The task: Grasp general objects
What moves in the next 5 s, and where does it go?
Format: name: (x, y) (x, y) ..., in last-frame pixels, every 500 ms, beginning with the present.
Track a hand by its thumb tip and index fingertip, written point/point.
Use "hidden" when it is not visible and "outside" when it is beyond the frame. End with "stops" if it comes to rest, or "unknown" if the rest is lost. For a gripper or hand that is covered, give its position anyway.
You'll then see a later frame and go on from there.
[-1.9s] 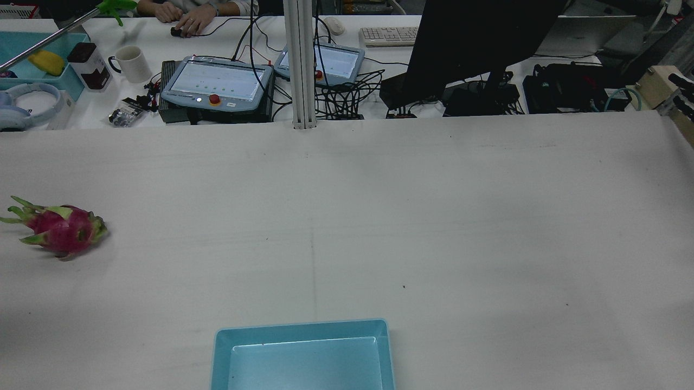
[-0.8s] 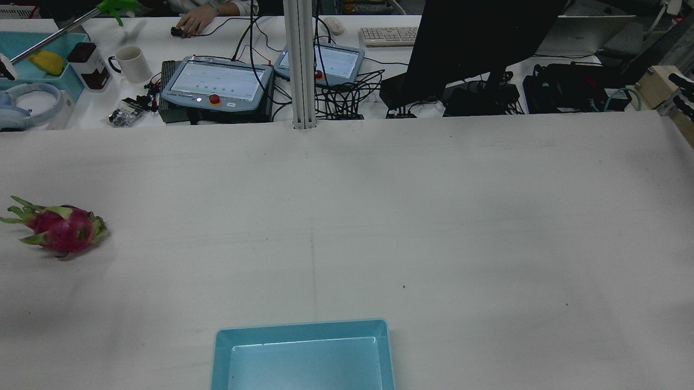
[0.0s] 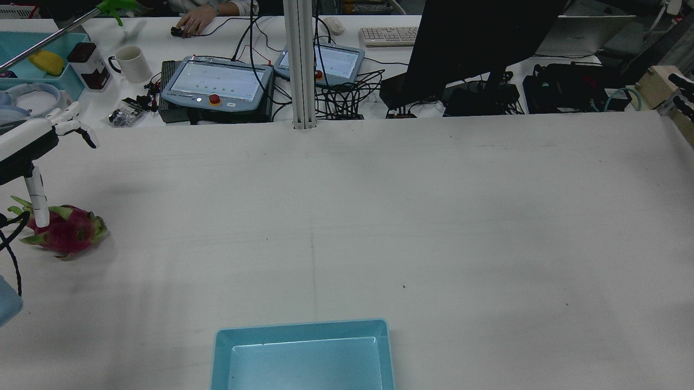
white five-fingered robot hand: (43, 224)/(94, 147) (57, 227)/(94, 151) (60, 235)/(87, 159) (61, 242)/(80, 164) (62, 249)/(73, 170) (61, 269)/(77, 189) (53, 277)/(70, 195) (51, 274)/(64, 194) (64, 266)/(70, 189) stops

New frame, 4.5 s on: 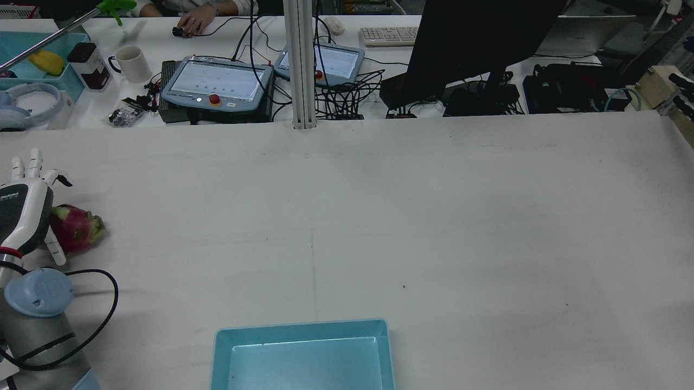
pink dragon fruit: (60, 227) (60, 227) (61, 226) (62, 225) (61, 225) (61, 225) (62, 224) (65, 220) (56, 211) (44, 162) (107, 145)
white five-fingered robot hand: (62, 263)/(71, 185) (62, 266)/(71, 189) (63, 269)/(72, 193) (63, 271)/(73, 195) (62, 273)/(72, 199) (66, 272)/(69, 202) (74, 267)/(66, 202) (88, 258)/(61, 205) (90, 237)/(57, 195) (79, 181)/(39, 140) (124, 179)/(113, 122)

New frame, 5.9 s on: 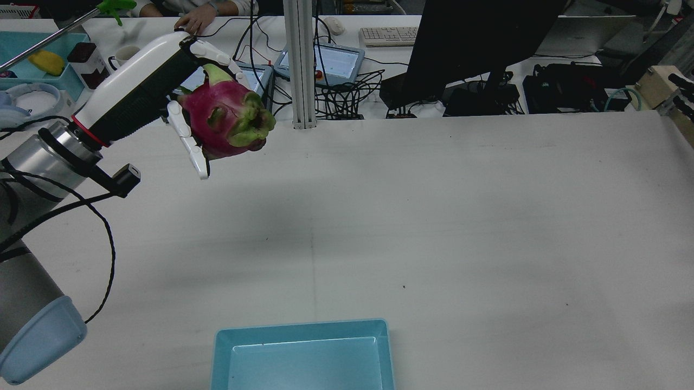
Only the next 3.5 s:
pink dragon fruit: (222, 115) (300, 196) (338, 252) (342, 285) (336, 313) (314, 336) (303, 345) (284, 349)
white five-fingered robot hand: (205, 177)/(248, 89) (273, 260)/(324, 166) (301, 322)/(367, 222) (298, 357)/(375, 254) (284, 383)/(371, 285) (259, 389)/(353, 318) (243, 389)/(343, 331) (219, 389)/(323, 330)

